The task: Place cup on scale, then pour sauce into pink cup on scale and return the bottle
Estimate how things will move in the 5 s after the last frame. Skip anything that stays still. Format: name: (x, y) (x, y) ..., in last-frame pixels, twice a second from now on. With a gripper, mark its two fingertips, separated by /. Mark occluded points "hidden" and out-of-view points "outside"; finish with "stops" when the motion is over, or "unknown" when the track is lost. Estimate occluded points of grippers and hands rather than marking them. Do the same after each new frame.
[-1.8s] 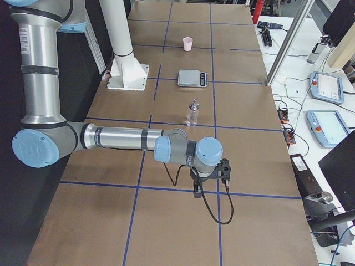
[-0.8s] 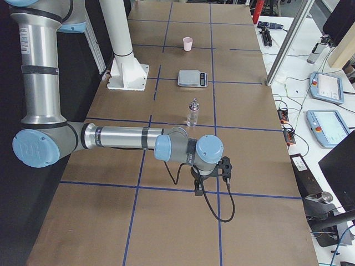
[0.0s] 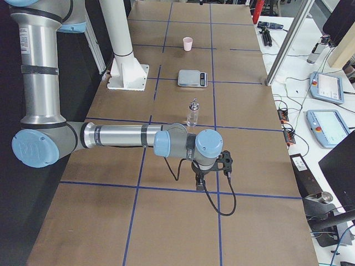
robot's left gripper: (204, 5)/(201, 7) (198, 15)/(198, 19) (188, 33)/(190, 38) (185, 38)/(187, 43) (184, 38)/(186, 43) (185, 40)/(186, 43) (185, 42)/(185, 43) (184, 38)/(184, 38) (188, 38)/(188, 38) (192, 44)/(192, 44) (194, 54)/(194, 54)
robot's right gripper: (198, 165)/(198, 185) (201, 153)/(204, 173) (203, 145)/(206, 164) (204, 136)/(206, 155) (205, 134)/(207, 154) (209, 127)/(211, 146) (209, 113)/(210, 131) (208, 97)/(207, 114) (201, 86)/(200, 101) (190, 82)/(189, 95) (186, 87)/(186, 100)

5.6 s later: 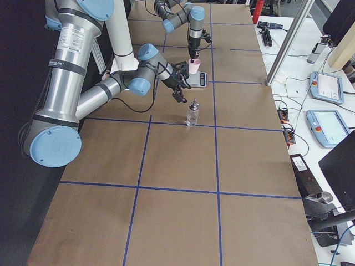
robot's left gripper: (192, 63)/(192, 64) (188, 66)/(189, 66) (188, 67)/(188, 67) (189, 68)/(189, 69) (191, 57)/(194, 63) (199, 42)/(202, 48) (197, 36)/(199, 42) (195, 32)/(196, 38) (197, 28)/(196, 34) (198, 26)/(197, 33) (199, 25)/(198, 32)
robot's right gripper: (185, 89)/(186, 102) (185, 90)/(186, 103) (185, 89)/(186, 102) (185, 91)/(187, 103) (185, 93)/(187, 105) (182, 98)/(183, 109) (182, 106)/(184, 118) (183, 107)/(184, 118) (184, 108)/(185, 119) (186, 112)/(188, 123) (189, 111)/(191, 121)

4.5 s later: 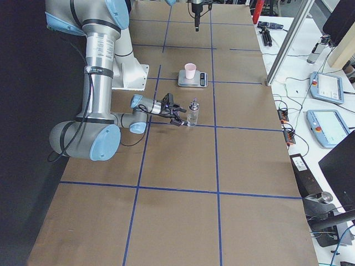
clear glass bottle with metal spout: (193, 114) (193, 114) (193, 114) (195, 111) (200, 103) (203, 89) (205, 81) (203, 78) (198, 78) (194, 77) (193, 77)
robot's left gripper: (198, 26)/(197, 33) (199, 25)/(198, 32) (199, 25)/(198, 32) (199, 25)/(198, 32) (200, 23)/(199, 30) (201, 13)/(198, 19) outside/(200, 4) outside outside/(202, 0) stops
robot's right gripper: (186, 112)/(187, 123) (189, 111)/(191, 121) (193, 111)/(194, 121) (197, 110)/(198, 119) (204, 100)/(206, 107) (207, 87)/(209, 93) (209, 80)/(212, 83) (207, 80)/(210, 79) (198, 80)/(200, 78) (195, 78)/(197, 74) (196, 78)/(198, 71)

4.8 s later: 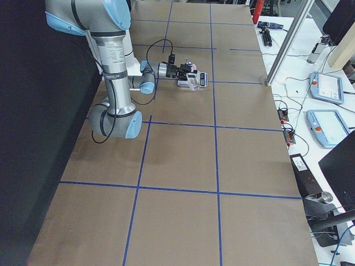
robot's right gripper: (195, 78)/(197, 73) (198, 76)/(200, 69) (199, 76)/(201, 69) (200, 76)/(201, 67) (200, 75)/(201, 66) (200, 75)/(202, 66) (201, 76)/(202, 67) (201, 75)/(202, 67) (200, 73)/(202, 67) (199, 73)/(201, 71) (199, 78)/(201, 80)

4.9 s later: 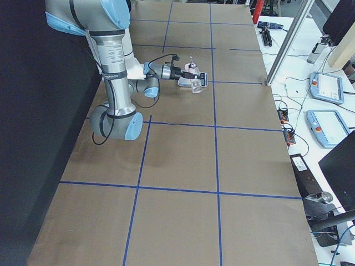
clear glass bottle with metal spout: (195, 77) (199, 89) (202, 100) (205, 109) (203, 112) (202, 114) stops
robot's right gripper: (199, 77)/(201, 77) (203, 88)/(205, 91) (209, 101)/(211, 107) (209, 108)/(210, 115) (208, 111)/(208, 118) (207, 112)/(208, 120) (207, 113)/(207, 120) (207, 112)/(208, 120) (207, 111)/(208, 119) stops

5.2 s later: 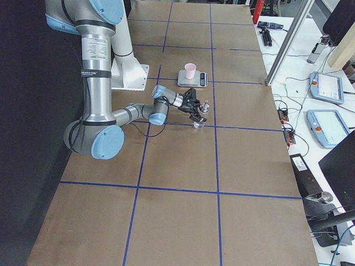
robot's right gripper: (205, 110)/(206, 121) (197, 109)/(198, 120) (188, 114)/(189, 125) (184, 104)/(184, 114) (186, 94)/(187, 103) (202, 107)/(208, 117) (201, 138)/(207, 155) (195, 155)/(199, 173) (192, 162)/(195, 181) (193, 164)/(195, 183) (193, 168)/(194, 188)

